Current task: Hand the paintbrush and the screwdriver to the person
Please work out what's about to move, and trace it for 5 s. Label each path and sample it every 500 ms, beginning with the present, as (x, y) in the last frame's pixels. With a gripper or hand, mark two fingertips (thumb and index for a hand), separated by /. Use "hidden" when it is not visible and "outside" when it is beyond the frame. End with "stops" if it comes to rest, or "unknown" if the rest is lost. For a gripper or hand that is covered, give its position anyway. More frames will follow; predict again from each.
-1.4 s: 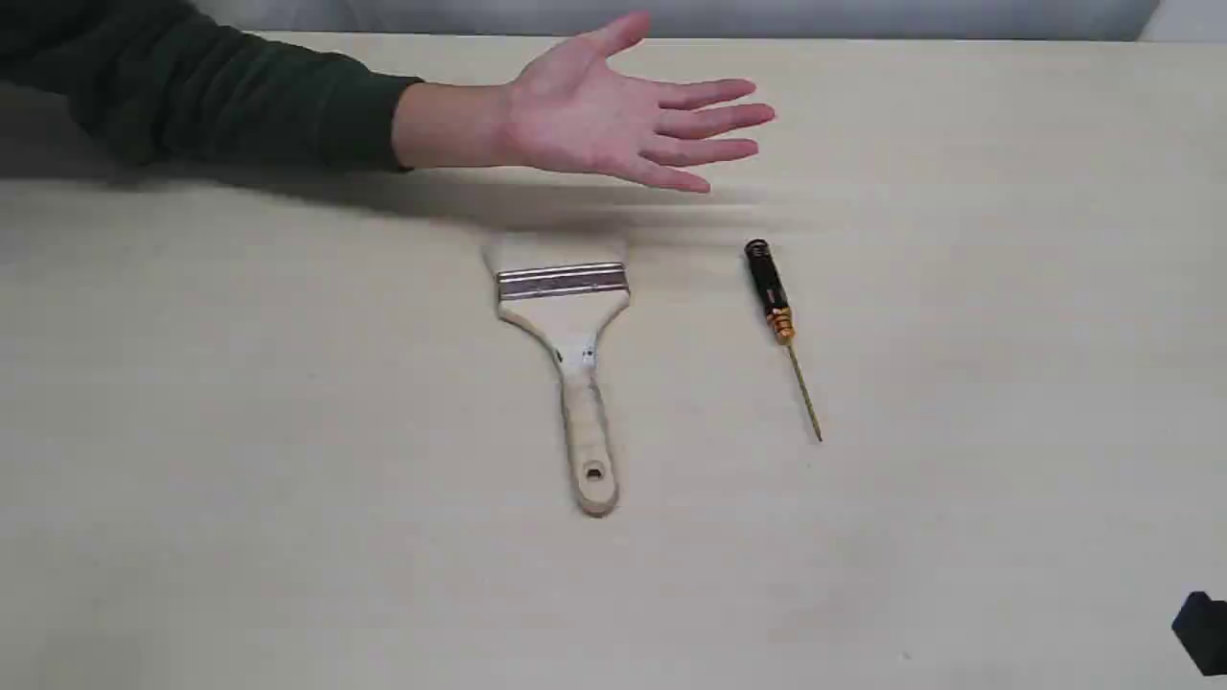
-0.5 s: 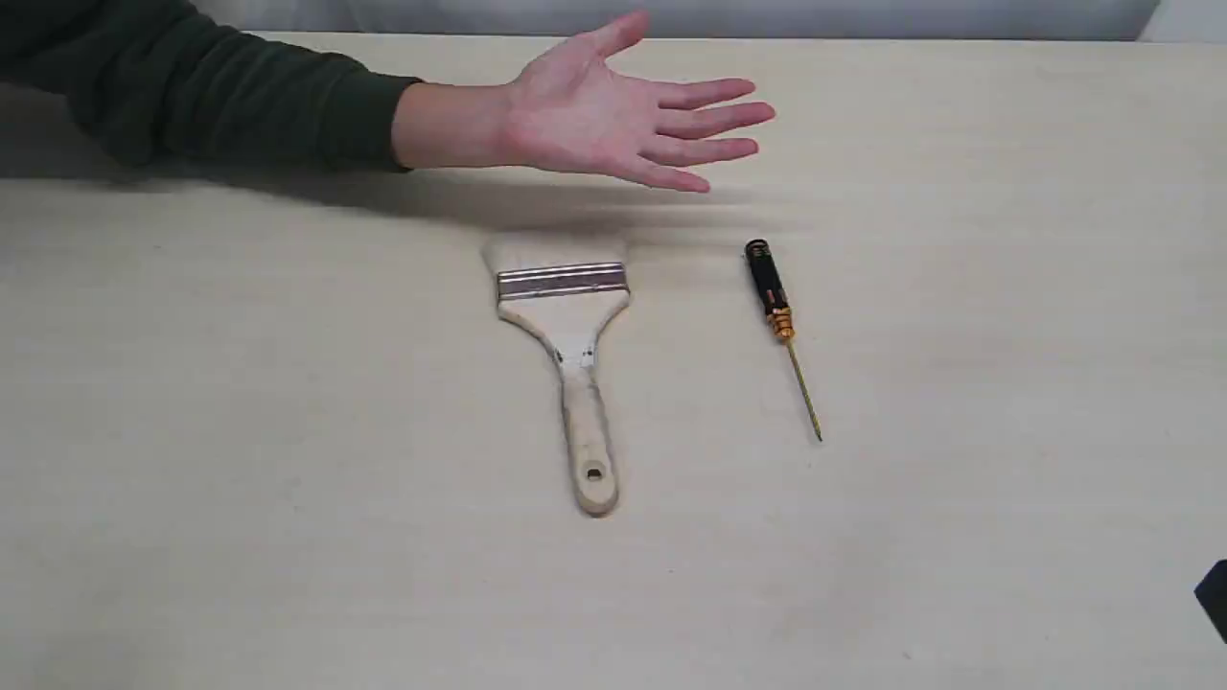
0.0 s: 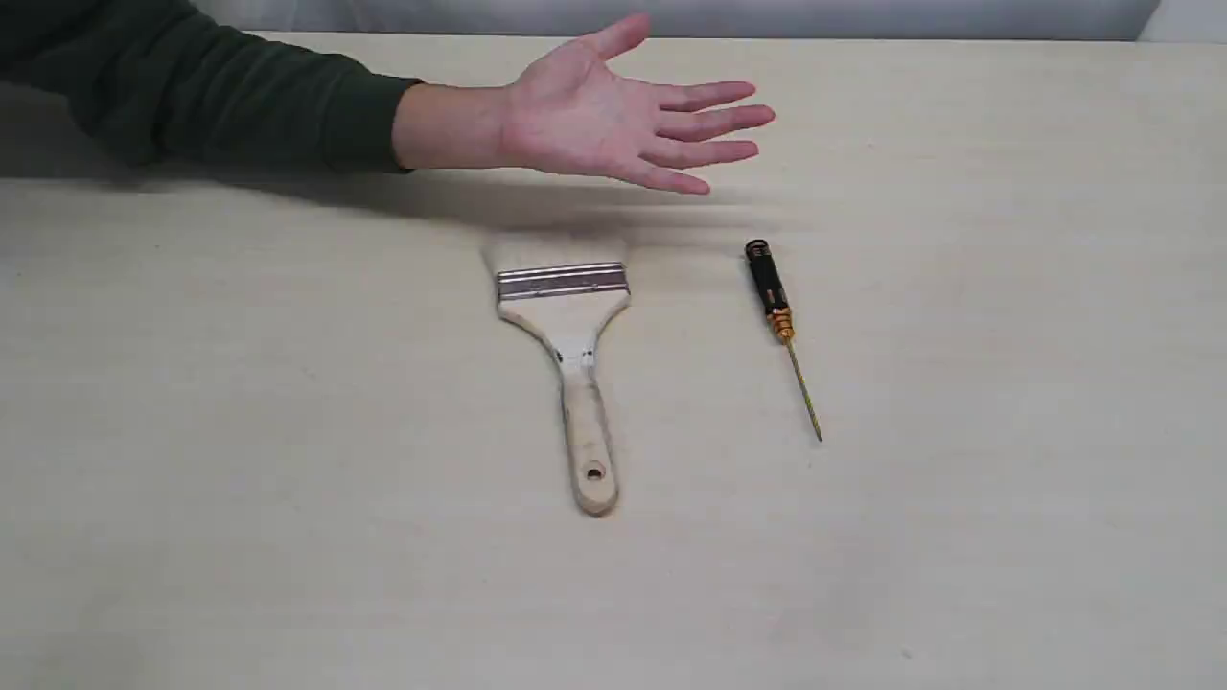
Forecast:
black and gold screwdriver: (782, 332) (782, 332) (782, 332) (782, 332) (782, 332) (782, 332) (782, 332) (782, 332) (788, 333) (800, 343) (811, 298)
robot's right gripper: outside outside outside outside (828, 99)/(839, 97) (758, 220)/(829, 203) (760, 273)/(826, 255) (743, 296)/(806, 279) (740, 300)/(787, 288) (754, 302)/(780, 295) (776, 286)/(804, 278)

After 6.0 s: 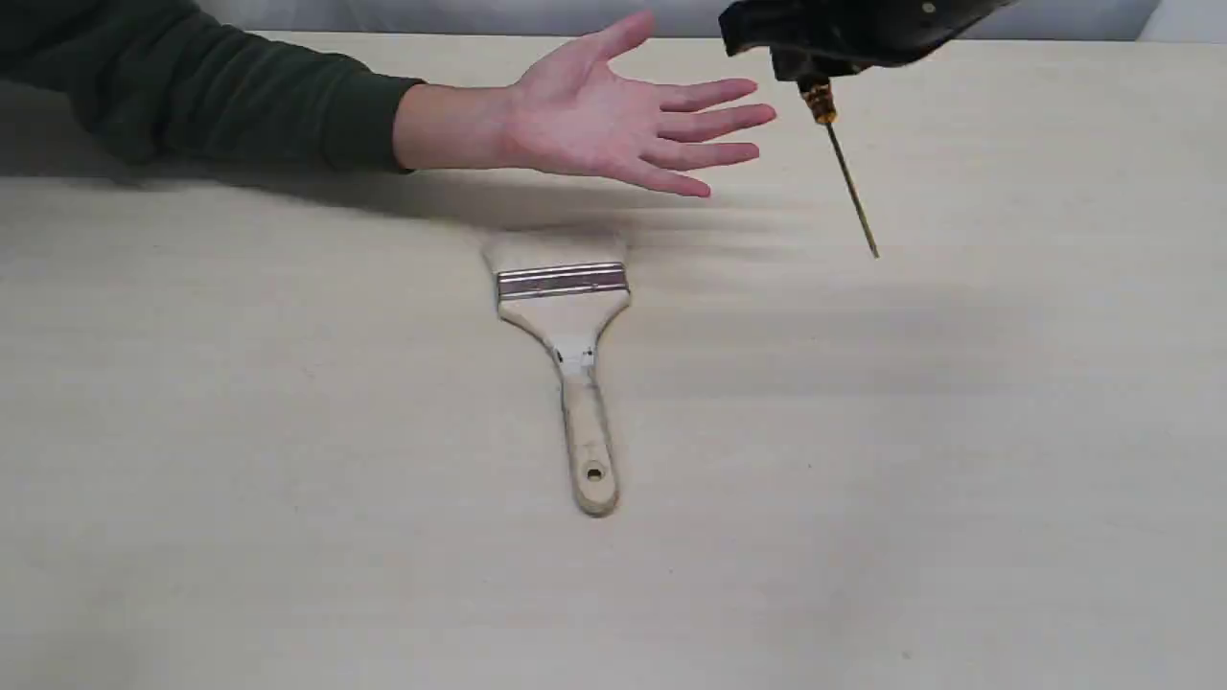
black and gold screwdriver: (830, 126) (760, 128) (690, 130) (662, 126) (642, 101) (546, 29) hidden hidden hidden hidden hidden
person's hand: (648, 19)/(754, 86) (647, 17)/(754, 77) (646, 14)/(754, 69) (642, 14)/(735, 60) (614, 13)/(660, 43) (521, 2)/(556, 8) outside outside outside (617, 0)/(722, 8) (633, 3)/(739, 46)
robot's right gripper: (781, 72)/(814, 67) (657, 39)/(687, 32) (620, 87)/(648, 80) (594, 54)/(667, 37) outside (660, 108)/(709, 94) (669, 292)/(717, 273) (654, 347)/(700, 325) (632, 330)/(703, 302) (575, 329)/(643, 304) (545, 344)/(613, 325)

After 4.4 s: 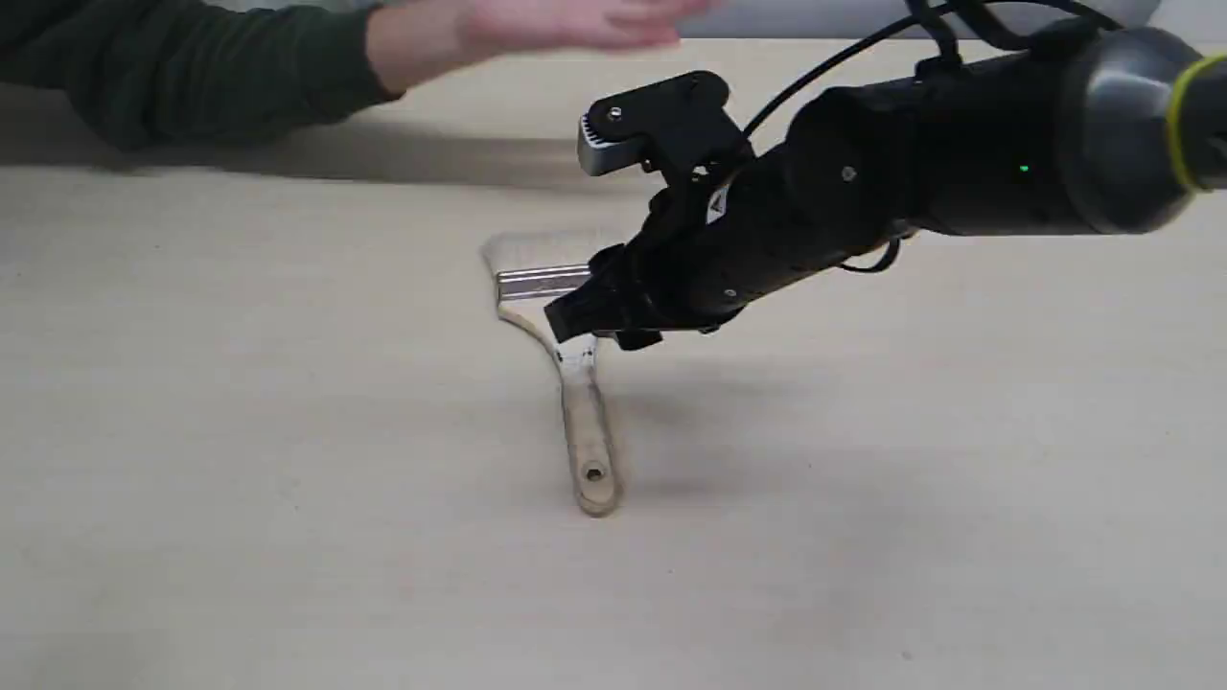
wide wooden paintbrush: (569, 349) (569, 349) (568, 348) (566, 345) (578, 347) (589, 349) (590, 329) (578, 262) (570, 127) (579, 51) (602, 54)
person's hand: (613, 0)/(719, 0) (629, 2)/(736, 38) (643, 6)/(750, 71) (644, 14)/(751, 78) (645, 14)/(751, 78) (646, 15)/(750, 77) (646, 15)/(749, 76) stops
robot's right gripper: (586, 324)/(654, 298) (550, 345)/(617, 325) (540, 366)/(607, 349) (534, 357)/(595, 346) (559, 369)/(604, 356) (584, 376)/(625, 357) (594, 379)/(635, 357) (582, 300)/(625, 278) (557, 172)/(602, 150) (604, 90)/(648, 75) (611, 86)/(652, 70)

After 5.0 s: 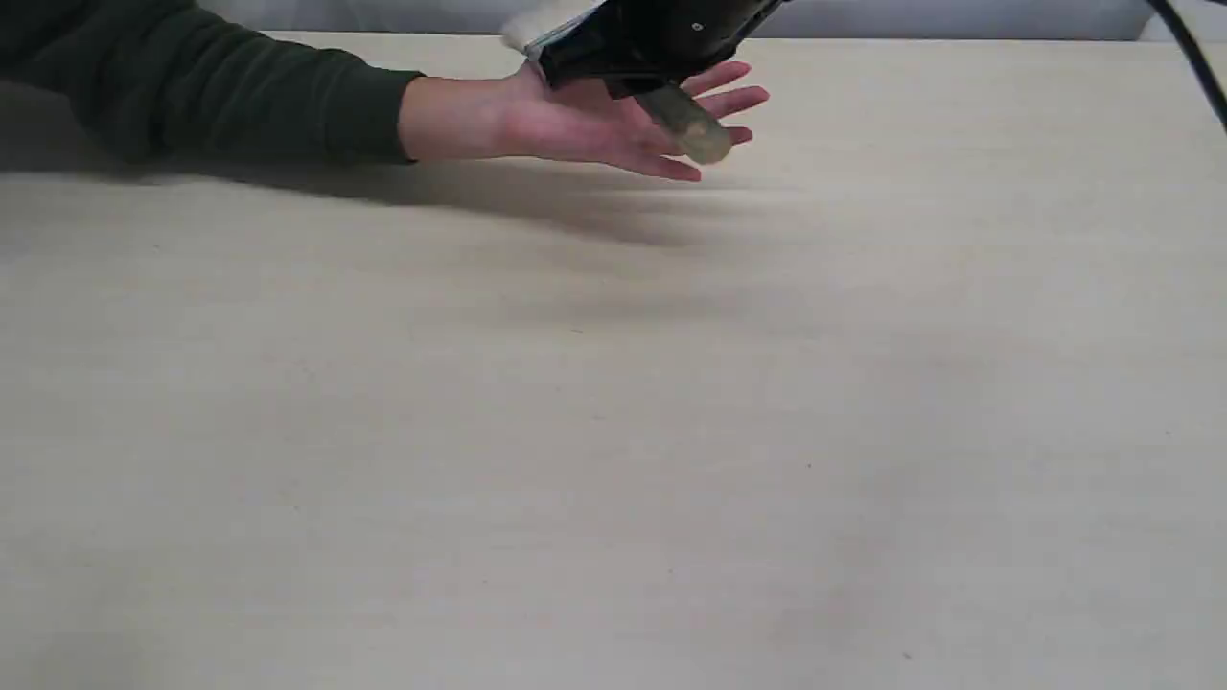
wide wooden paintbrush: (602, 54) (650, 63) (643, 65) hidden hidden hidden hidden hidden hidden hidden hidden
person's hand: (644, 15)/(748, 67) (640, 13)/(742, 56) (627, 12)/(681, 40) outside outside outside outside outside outside outside outside
robot's right gripper: (611, 86)/(652, 70) (643, 87)/(708, 67) (652, 3)/outside (763, 6)/(771, 3) (821, 99)/(829, 96) (860, 239)/(868, 235) (988, 248)/(996, 241) (1203, 266)/(1213, 258) outside (1118, 431)/(1126, 424) (1094, 458)/(1102, 452)

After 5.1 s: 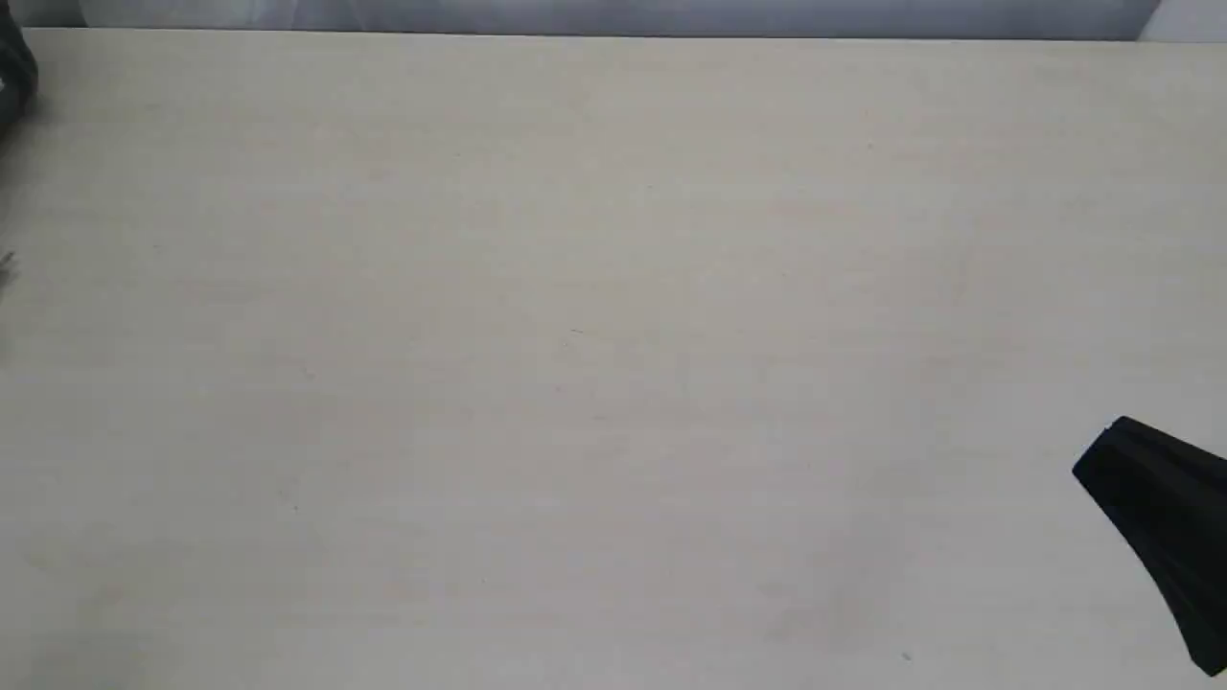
robot's right gripper: (1094, 458)/(1102, 452) (1095, 458)/(1102, 451) (1177, 414)/(1187, 410) outside outside stops

